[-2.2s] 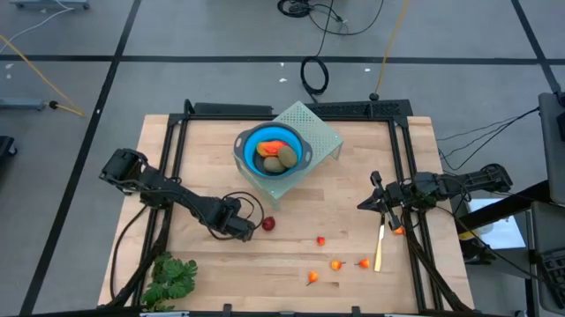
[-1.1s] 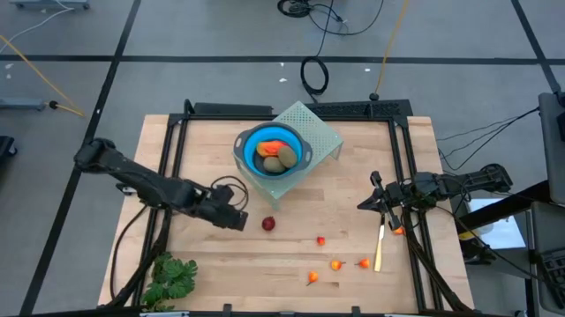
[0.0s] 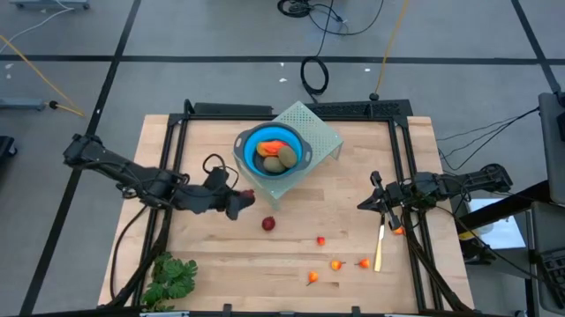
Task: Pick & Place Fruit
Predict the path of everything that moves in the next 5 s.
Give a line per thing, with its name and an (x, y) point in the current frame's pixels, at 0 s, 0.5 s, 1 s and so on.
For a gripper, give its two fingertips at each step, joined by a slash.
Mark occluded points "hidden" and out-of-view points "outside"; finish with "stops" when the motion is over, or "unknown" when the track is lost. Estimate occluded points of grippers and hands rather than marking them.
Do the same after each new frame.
dark red round fruit: (246, 196) (250, 189) (249, 183) (250, 179) (253, 170) (258, 160) (262, 151) (265, 148) (264, 149) hidden hidden
robot's left gripper: (250, 196)/(255, 200) (255, 184)/(259, 195) (254, 176)/(258, 189) (254, 174)/(258, 186) (257, 161)/(262, 171) (257, 147)/(263, 156) (264, 146)/(270, 155) (266, 144)/(273, 153) (262, 147)/(269, 156) (262, 153)/(268, 162) (260, 152)/(268, 163)

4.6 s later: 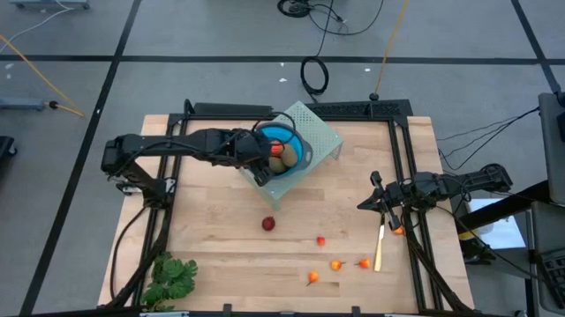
robot's left gripper: (262, 152)/(268, 162) (260, 152)/(268, 163) (259, 145)/(269, 159) (265, 144)/(275, 158) (269, 177)/(274, 185) (268, 205)/(268, 205) (268, 222)/(269, 222) (268, 228)/(268, 228) (269, 228)/(269, 228) (268, 229)/(269, 229) (271, 237)/(273, 239)

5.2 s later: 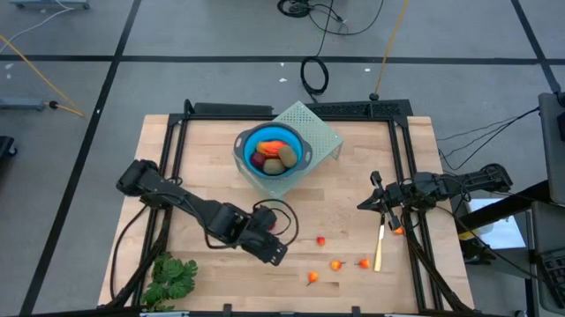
robot's left gripper: (272, 240)/(274, 242) (267, 236)/(272, 240) (265, 227)/(277, 235) (258, 227)/(277, 240) (260, 227)/(278, 240) (261, 220)/(280, 234) (263, 215)/(282, 229) (263, 215)/(280, 229) (263, 216)/(280, 230) (262, 217)/(279, 232) (264, 218)/(276, 228)

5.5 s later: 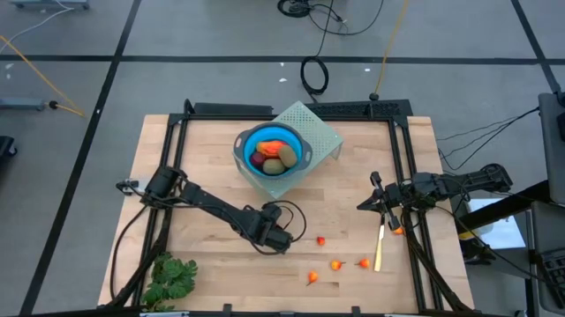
red pomegranate: hidden hidden hidden hidden (284, 269) (293, 271) (300, 272) (302, 272) (303, 271) hidden hidden
robot's left gripper: (265, 220)/(273, 227) (249, 227)/(258, 235) (228, 230)/(237, 237) (236, 241)/(243, 251) (276, 259)/(278, 272) (297, 268)/(297, 282) (307, 264)/(309, 277) (302, 263)/(307, 272) (301, 272)/(307, 277) (306, 269)/(311, 272) (289, 250)/(296, 258)

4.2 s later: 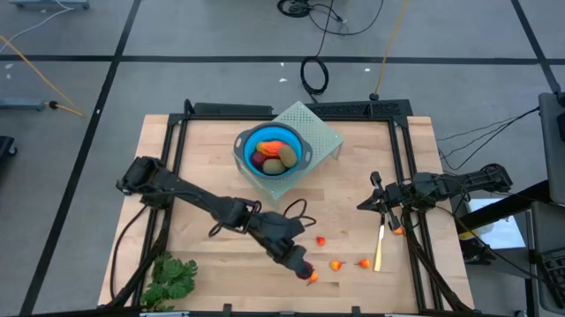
red pomegranate: (304, 270) hidden hidden (256, 237) (234, 197) (220, 167) (211, 155) (213, 152) (226, 144) (243, 129) (250, 120)
robot's left gripper: (304, 271)/(310, 275) (303, 261)/(309, 266) (278, 247)/(286, 256) (256, 231)/(264, 240) (232, 192)/(242, 200) (219, 157)/(229, 164) (210, 148)/(219, 153) (212, 151)/(217, 150) (227, 146)/(232, 142) (245, 127)/(252, 125) (248, 115)/(256, 113)

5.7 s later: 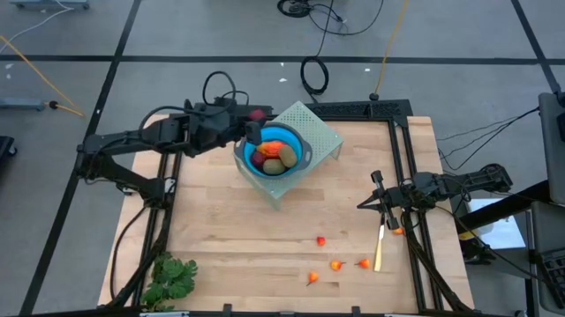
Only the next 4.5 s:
red pomegranate: (257, 118) (260, 117) (265, 123) (269, 129) (269, 139) hidden hidden hidden hidden hidden
robot's left gripper: (256, 115)/(265, 118) (258, 113)/(267, 117) (270, 126)/(279, 133) (268, 124)/(277, 131) (269, 132)/(278, 140) (258, 137)/(267, 145) (258, 141)/(267, 149) stops

